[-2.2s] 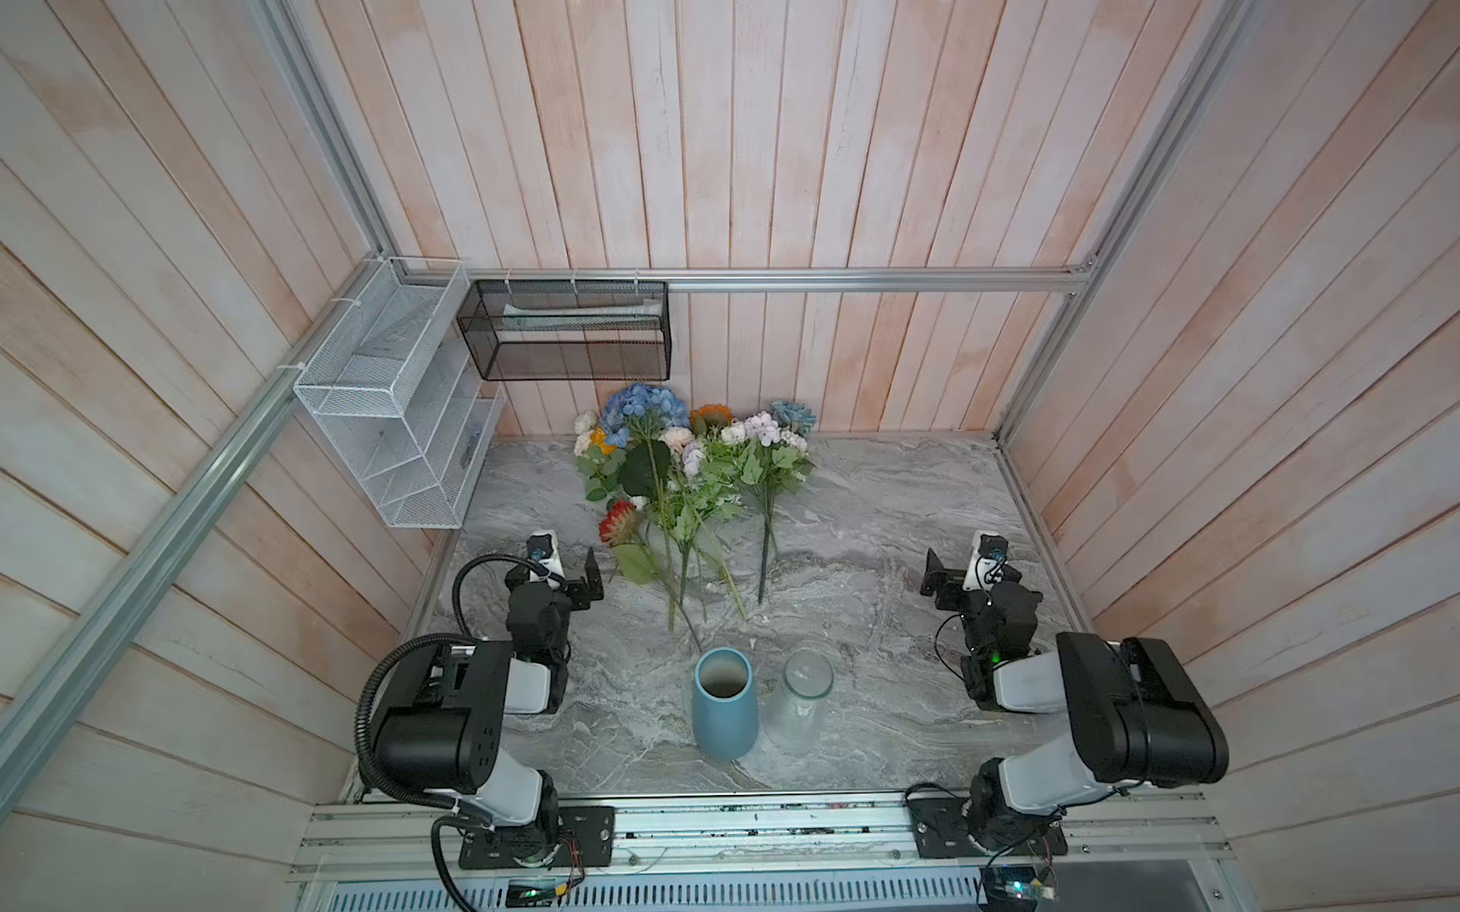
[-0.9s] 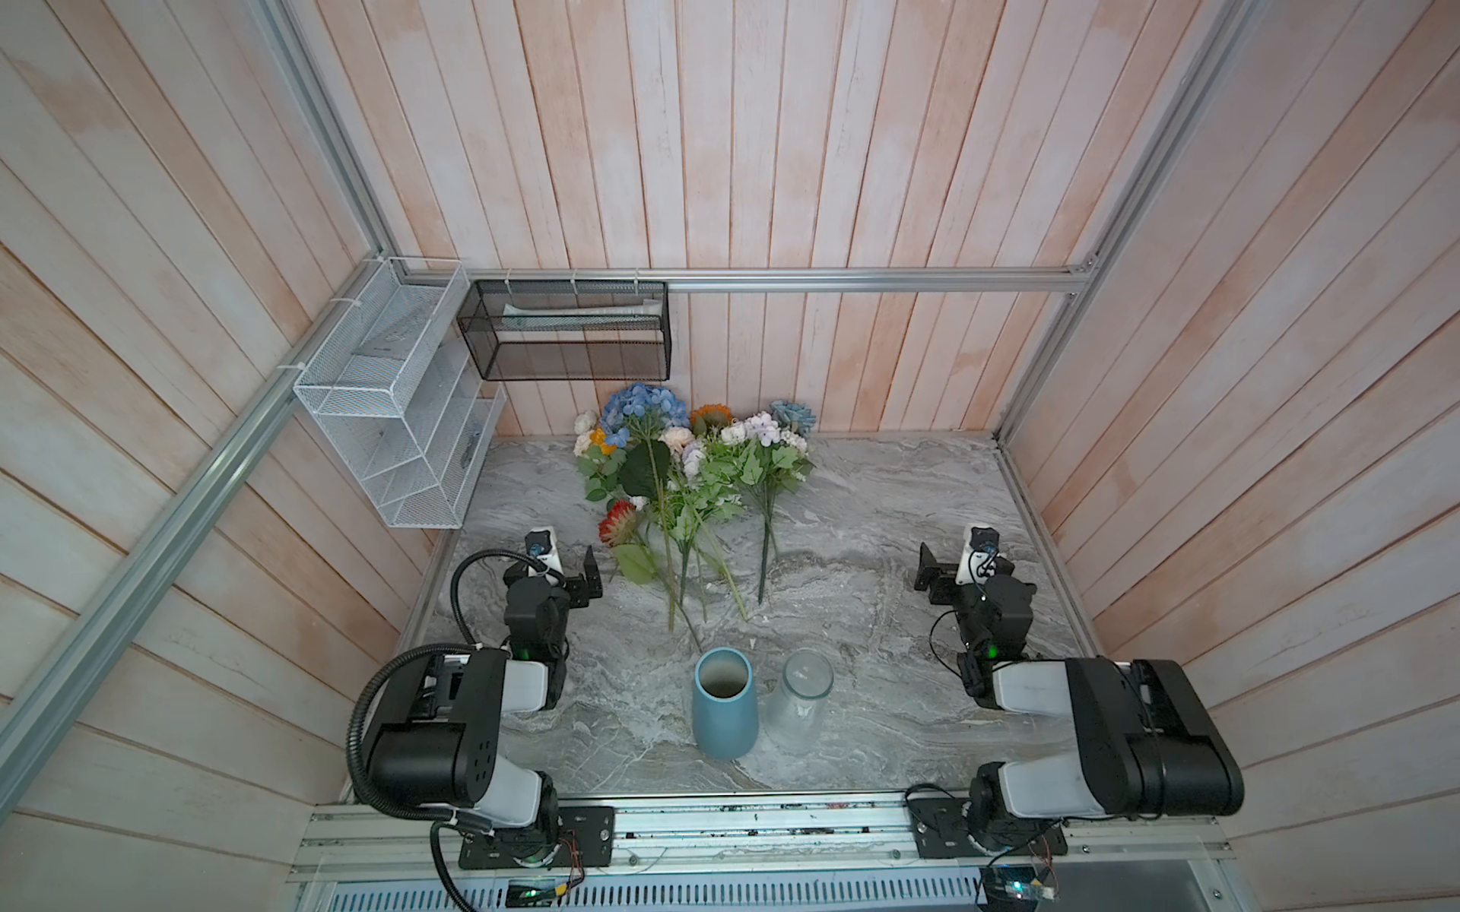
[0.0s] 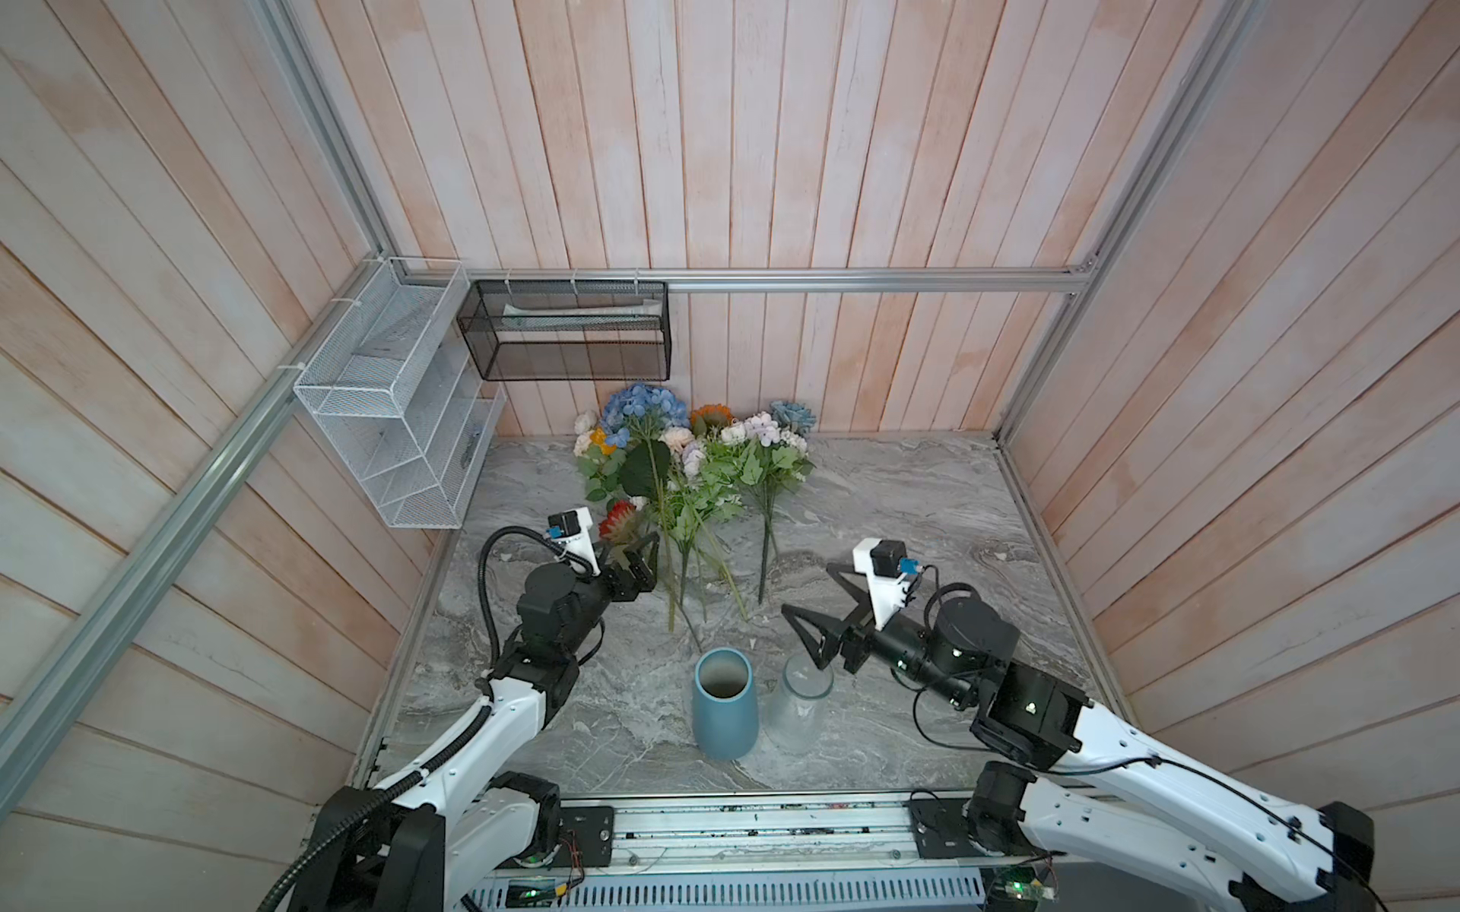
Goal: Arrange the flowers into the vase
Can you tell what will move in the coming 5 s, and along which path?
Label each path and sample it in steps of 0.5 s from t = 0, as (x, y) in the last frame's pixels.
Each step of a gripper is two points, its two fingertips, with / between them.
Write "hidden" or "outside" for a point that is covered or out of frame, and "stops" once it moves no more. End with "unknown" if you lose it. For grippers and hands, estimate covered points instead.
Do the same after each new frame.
clear glass vase: (801, 700) (801, 700) (810, 684) (819, 669) (845, 636) (855, 591) (850, 570) stops
robot's left gripper: (610, 541)/(656, 536) (640, 537)/(685, 535) (650, 536)/(695, 534) (653, 534)/(698, 531) (654, 535)/(699, 532) (651, 536)/(697, 533) (642, 537)/(689, 534) (602, 533)/(649, 522) (585, 539)/(627, 522) (590, 547)/(634, 536) (600, 551)/(642, 541)
robot's right gripper: (785, 605)/(827, 568) (773, 684)/(822, 641) (788, 693)/(839, 657) (799, 658)/(849, 630) (819, 619)/(855, 604) (850, 560)/(889, 551) (822, 551)/(874, 535) (839, 527)/(894, 510) (761, 454)/(796, 439) (730, 494)/(757, 482) (745, 496)/(774, 486)

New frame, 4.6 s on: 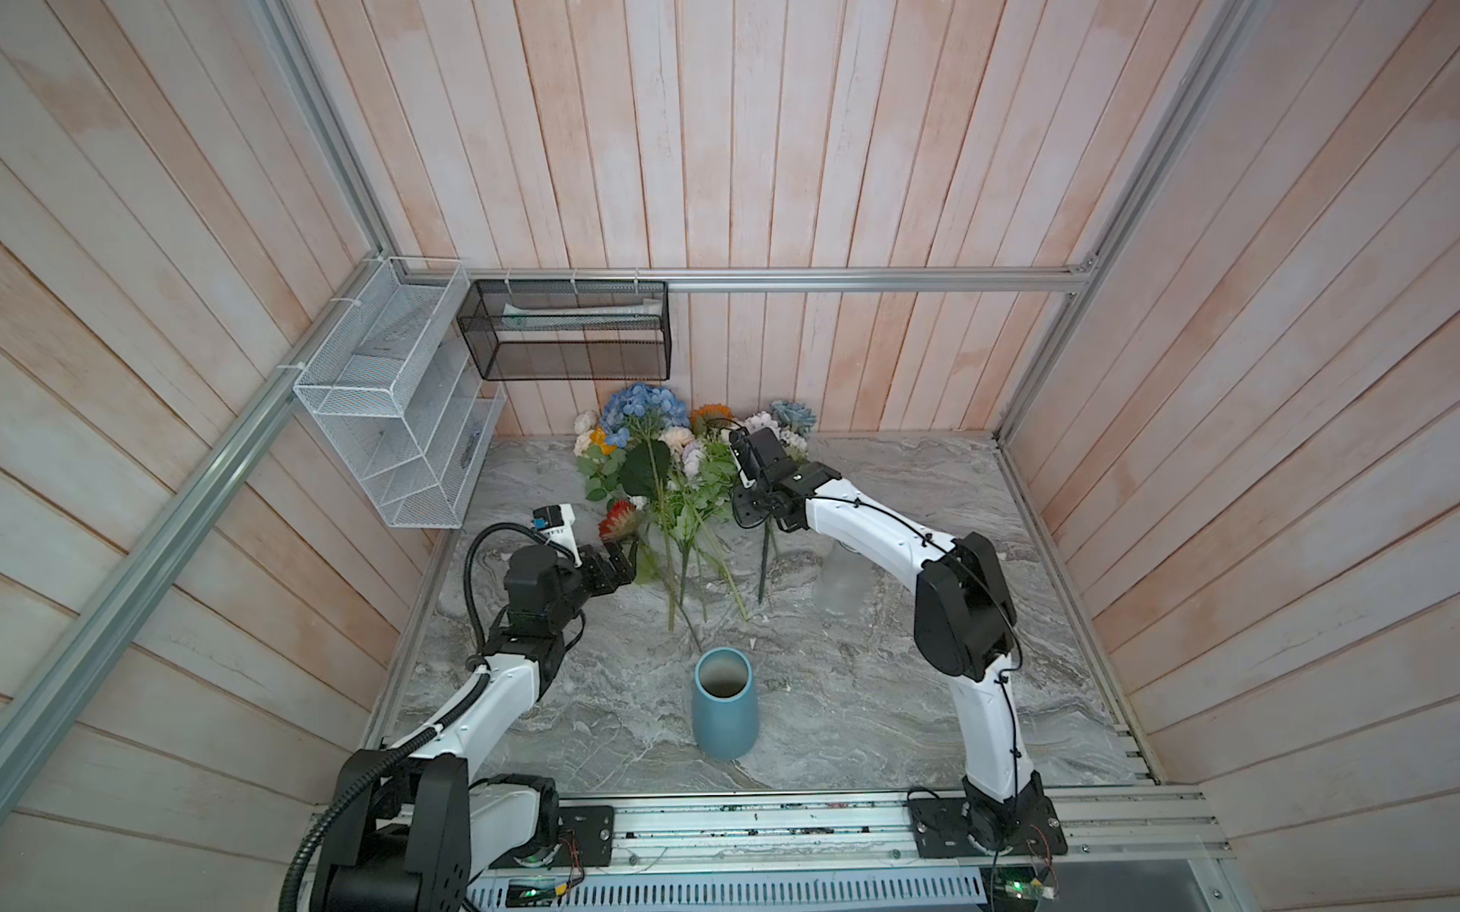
pink and lilac bouquet: (755, 465) (755, 465) (749, 464) (743, 463) (739, 435) (756, 385) (857, 362) (895, 386) (889, 430) (877, 468) (857, 489)
robot's left gripper: (592, 548)/(636, 537) (600, 551)/(642, 541) (605, 546)/(647, 536) (606, 547)/(648, 537) (604, 545)/(646, 535) (608, 544)/(650, 535) (620, 526)/(663, 520) (639, 519)/(681, 514) (645, 520)/(687, 516) (661, 521)/(704, 525) (667, 512)/(711, 521)
robot's right gripper: (736, 501)/(765, 489) (746, 495)/(773, 486) (733, 494)/(757, 486) (742, 486)/(748, 484) (743, 473)/(745, 473) (744, 423)/(747, 423) (846, 404)/(848, 403) (894, 430)/(897, 429) (869, 473)/(871, 472) (865, 507)/(871, 504) (856, 529)/(882, 522)

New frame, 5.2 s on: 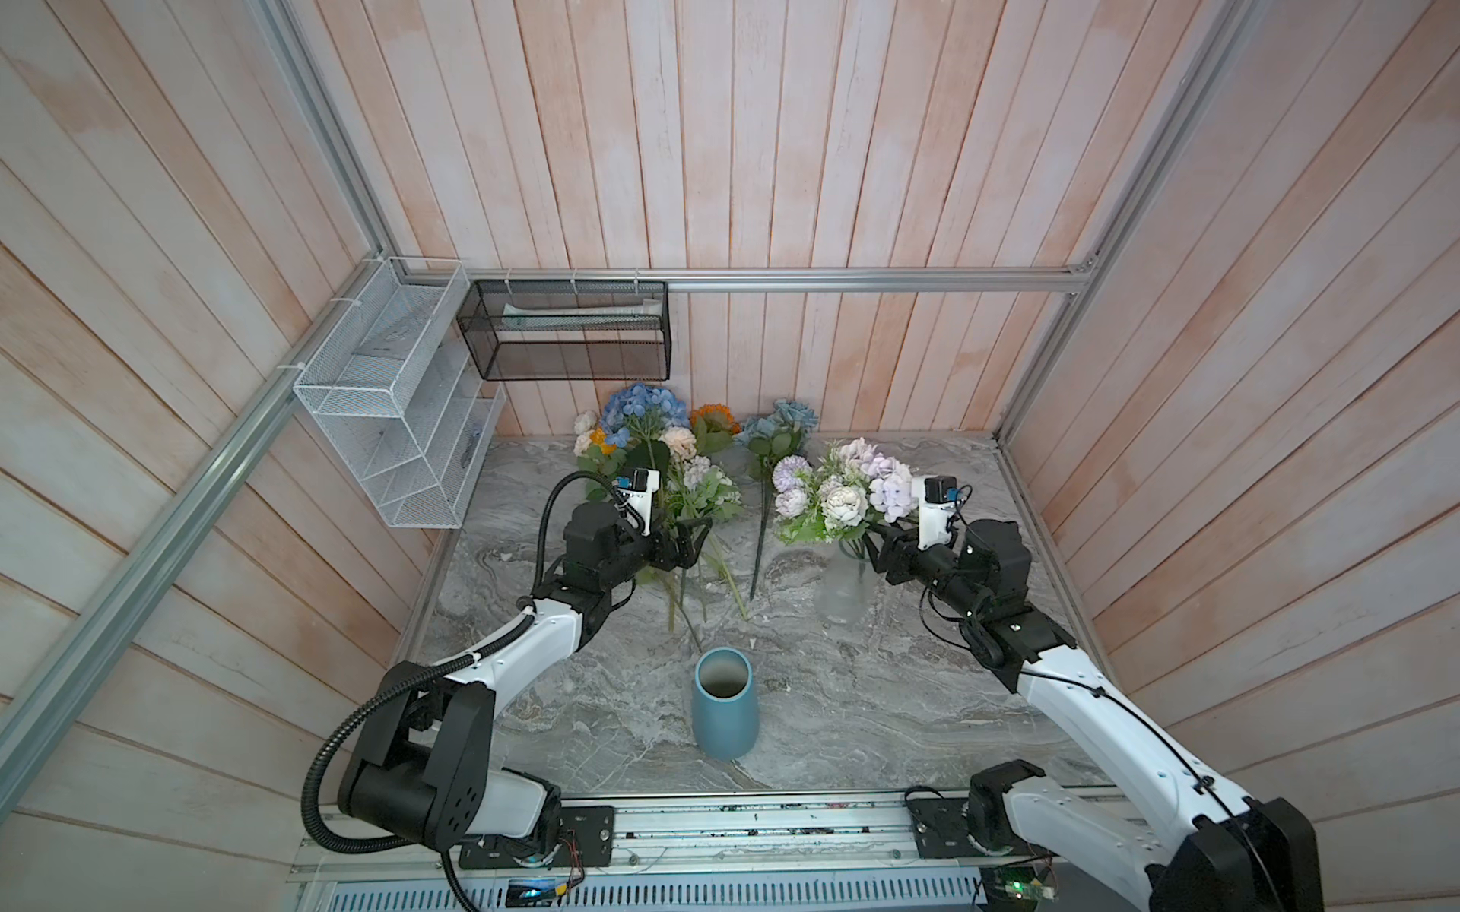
pink and lilac bouquet: (844, 497) (844, 504) (867, 531) stops
blue rose bouquet: (773, 463) (773, 463) (773, 463) (773, 463) (773, 463) (790, 467) (787, 420) (762, 345) (730, 301) (700, 290) (680, 280)
robot's left gripper: (668, 513)/(711, 523) (688, 508)/(727, 520) (710, 525)/(747, 538) (738, 520)/(766, 529) (758, 523)/(779, 529) (761, 535)/(769, 537) (762, 534)/(765, 535) (751, 454)/(754, 455) (732, 455)/(735, 457) stops
robot's right gripper: (859, 524)/(887, 517) (881, 509)/(915, 501) (906, 452)/(951, 443) (951, 442)/(1004, 445) (976, 454)/(1028, 464) (969, 455)/(1019, 464) (952, 456)/(997, 460) (870, 426)/(905, 410) (757, 455)/(780, 431) (723, 523)/(737, 497) (711, 526)/(718, 511)

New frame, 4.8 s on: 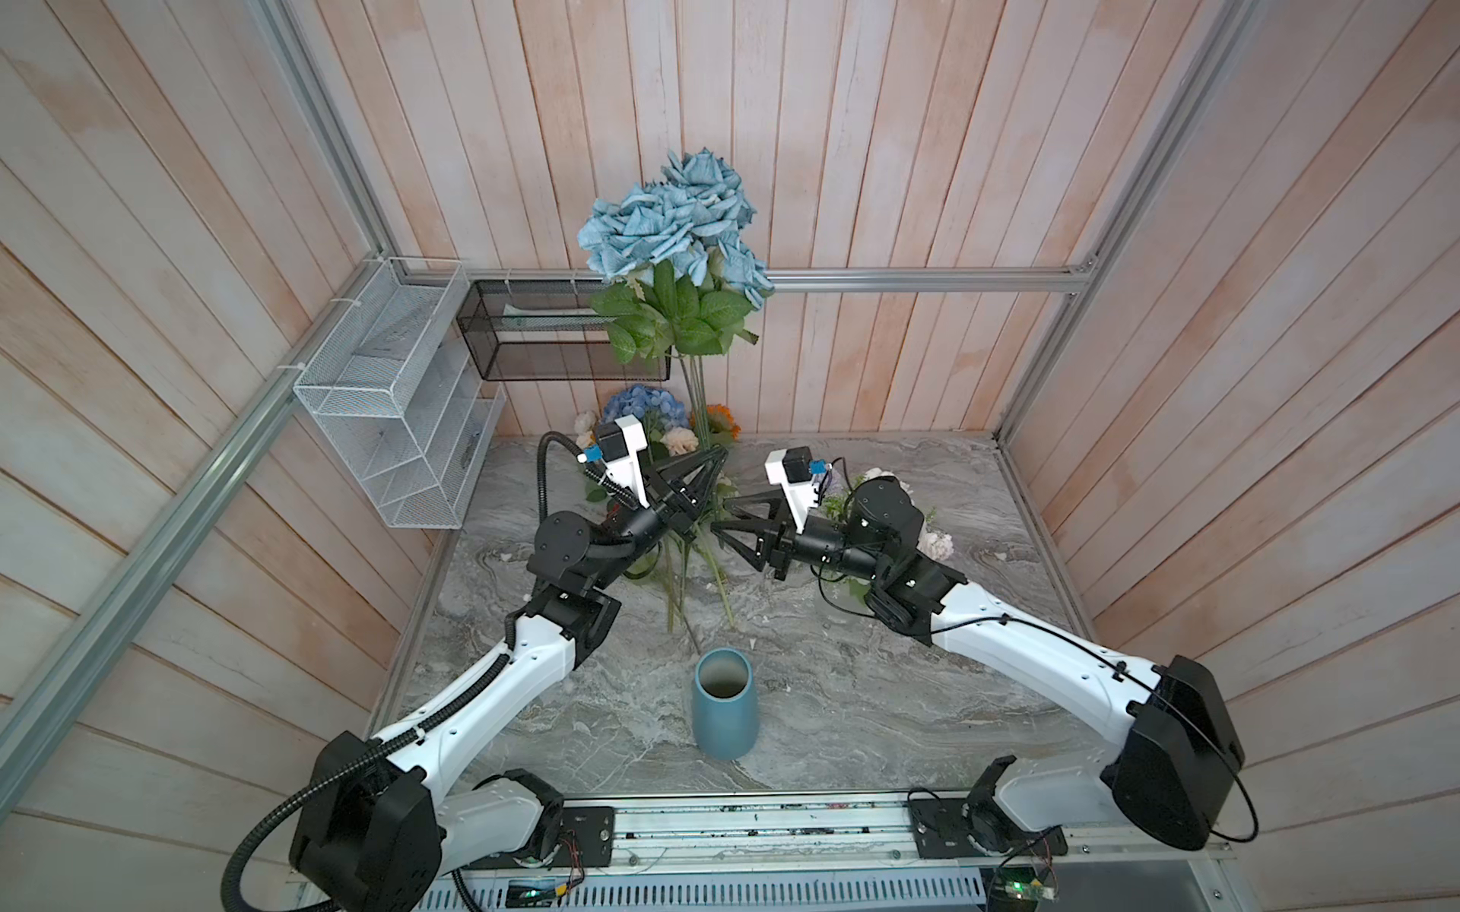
blue rose bouquet: (680, 278) (680, 283) (682, 292) (683, 301) (689, 297) (689, 294) (681, 308) (671, 317) (665, 345) (666, 367) (666, 371)
robot's left gripper: (722, 448)/(724, 450) (728, 451)/(730, 453) (732, 459)/(758, 484) (739, 428)/(760, 448) (745, 450)/(764, 462) (739, 442)/(756, 451) (746, 437)/(755, 442) (745, 441)/(747, 443) (723, 459)/(725, 460) stops
robot's right gripper: (711, 527)/(723, 506) (714, 524)/(715, 522) (740, 506)/(741, 503) (762, 511)/(764, 509) (778, 504)/(780, 502) (773, 515)/(776, 512) (768, 520)/(770, 518) (765, 521)/(767, 519) (775, 551)/(796, 523) (795, 645)/(816, 628) (825, 617)/(878, 597)

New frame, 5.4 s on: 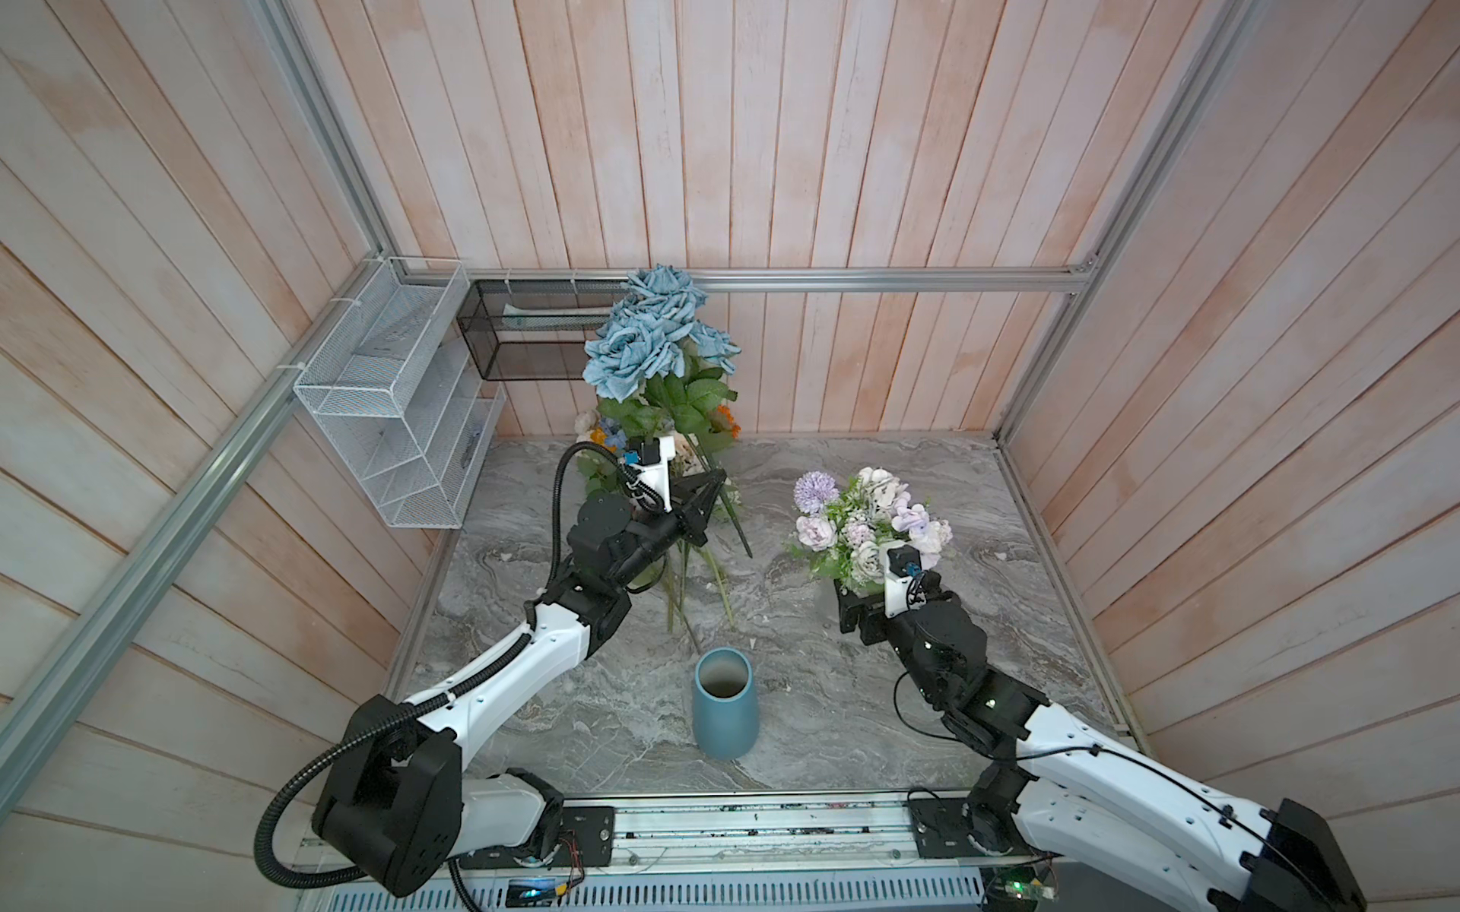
pink and lilac bouquet: (867, 531) (859, 513) (859, 506) (860, 490) (870, 481) (876, 484) (882, 487) (887, 488) hidden hidden (892, 488)
blue rose bouquet: (666, 372) (667, 371) (670, 369) (686, 363) (725, 368) (779, 395) (827, 421) (851, 439) (871, 464) (868, 476) (855, 481)
robot's left gripper: (722, 473)/(724, 474) (723, 471)/(726, 472) (728, 473)/(730, 474) (742, 468)/(744, 469) (806, 478)/(809, 479) (824, 465)/(827, 466) (853, 497)/(856, 499) (862, 507)/(864, 509) (854, 505)/(877, 524) (840, 494)/(884, 529) (839, 497)/(891, 539)
robot's right gripper: (837, 577)/(896, 561) (836, 532)/(896, 519) (847, 519)/(886, 511) (856, 500)/(886, 493) (865, 489)/(892, 486) (871, 497)/(898, 496) stops

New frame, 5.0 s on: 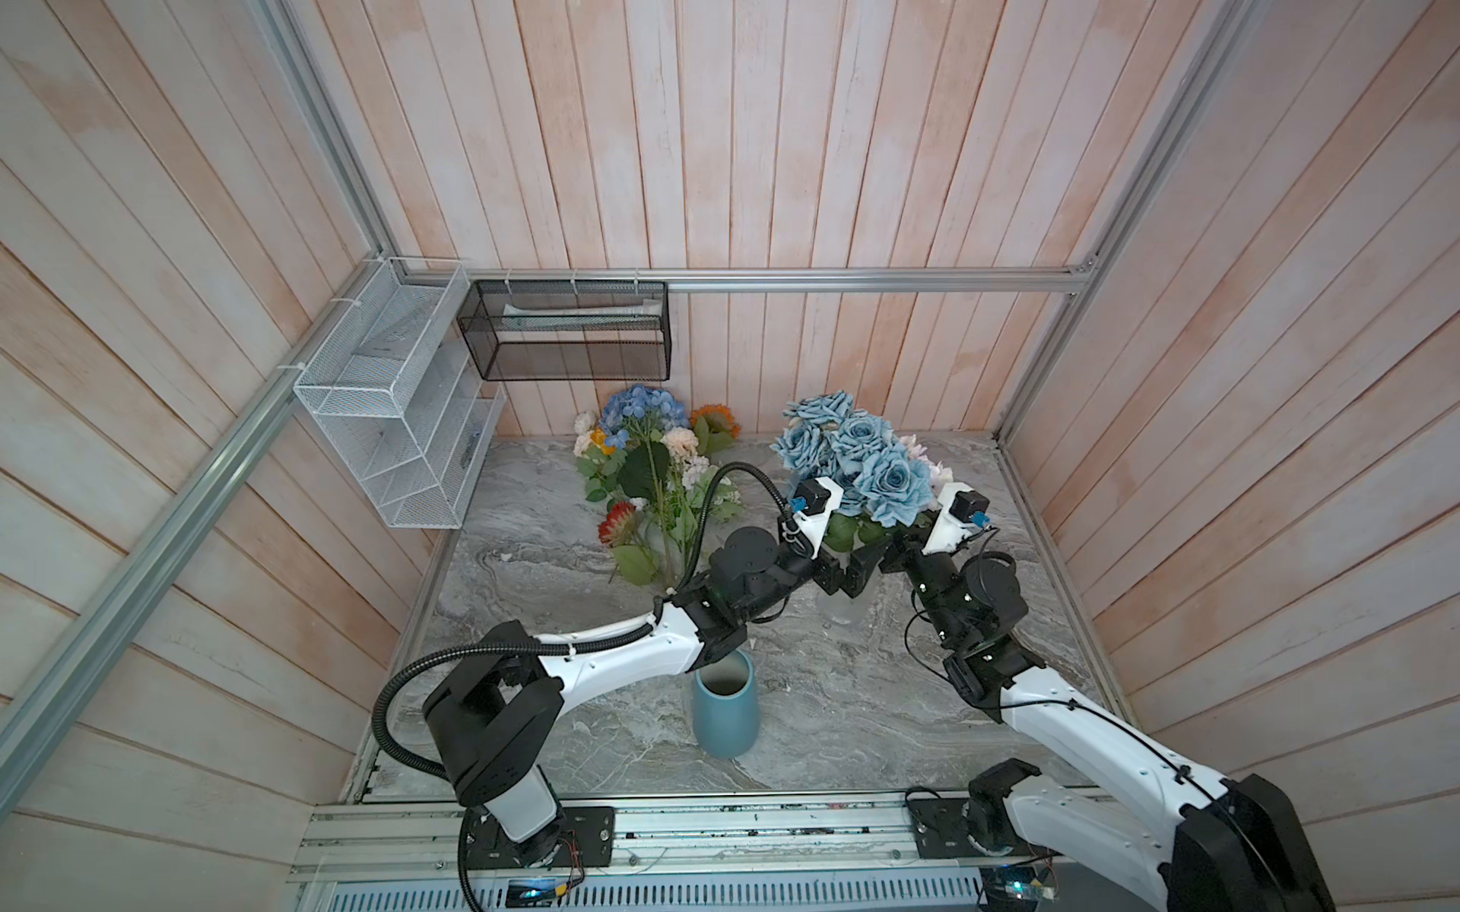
robot's left gripper: (839, 497)/(891, 539) (826, 512)/(873, 563) (773, 509)/(818, 552) (687, 484)/(738, 501) (653, 499)/(700, 501) (651, 500)/(698, 500) (648, 504)/(695, 504) (630, 512)/(676, 511) (615, 544)/(646, 534) (651, 580)/(670, 569) (652, 575)/(659, 570)
robot's right gripper: (877, 497)/(903, 495) (883, 496)/(909, 495) (881, 508)/(909, 507) (883, 531)/(925, 527) (872, 571)/(904, 566) (831, 573)/(860, 563) (849, 519)/(884, 519) (861, 511)/(891, 513) (873, 537)/(909, 531) stops

